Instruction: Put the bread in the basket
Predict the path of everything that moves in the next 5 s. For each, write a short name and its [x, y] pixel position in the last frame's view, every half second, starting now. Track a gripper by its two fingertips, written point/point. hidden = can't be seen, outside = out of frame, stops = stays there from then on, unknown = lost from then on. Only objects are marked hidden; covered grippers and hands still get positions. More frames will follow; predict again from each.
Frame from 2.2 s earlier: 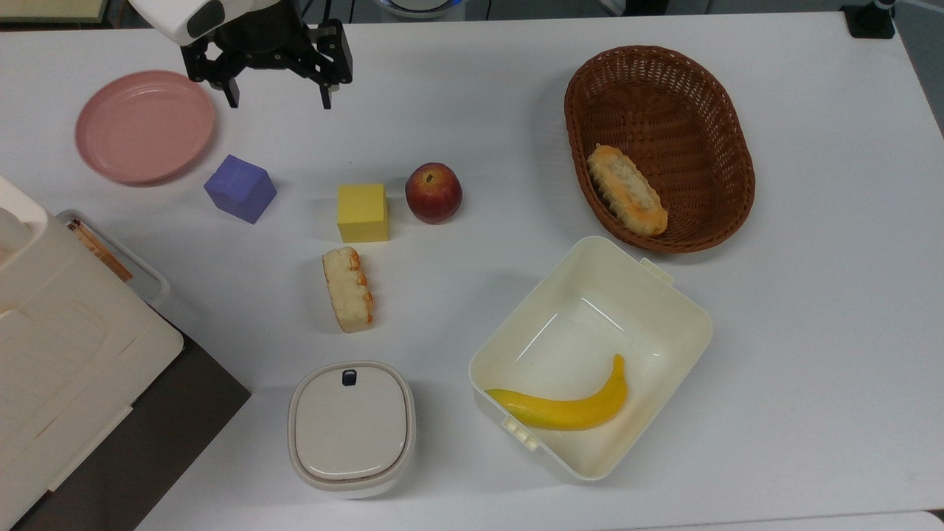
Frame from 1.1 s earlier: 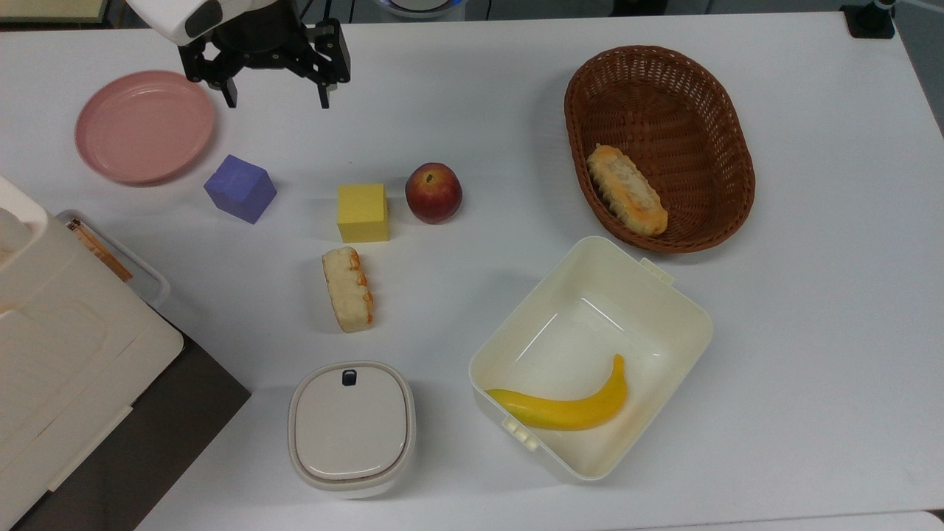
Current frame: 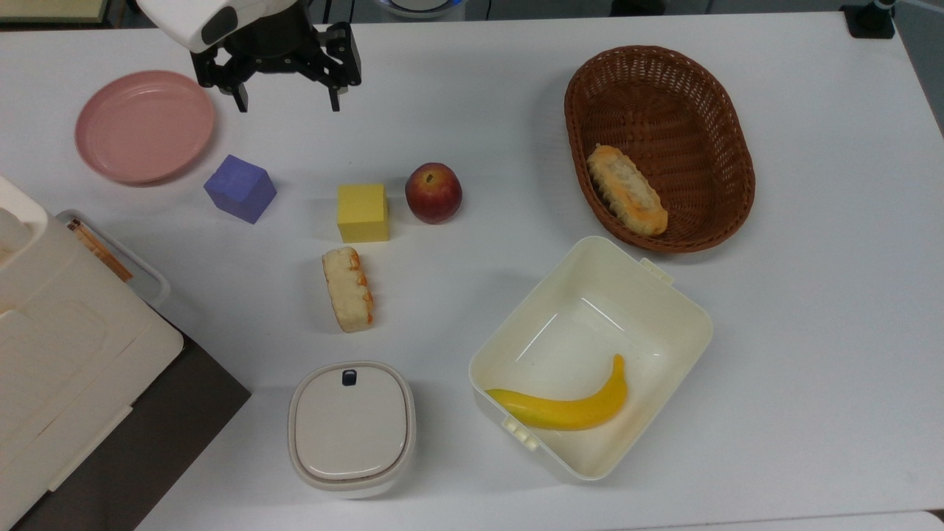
pale bread piece with golden crust: [348, 289] [348, 289] [348, 289] [348, 289] [349, 289] [355, 289] [400, 261] [509, 195] [619, 157] [651, 131] [622, 87]
gripper: [249, 105]/[332, 105] [270, 143]/[346, 140] [278, 202]/[352, 199] [303, 259]/[372, 254] [327, 277]/[365, 275] [347, 278]/[352, 278] [379, 246]/[385, 246] [500, 171]/[505, 170] [636, 129]/[640, 127] [682, 108]/[707, 94] [593, 131]/[657, 109]

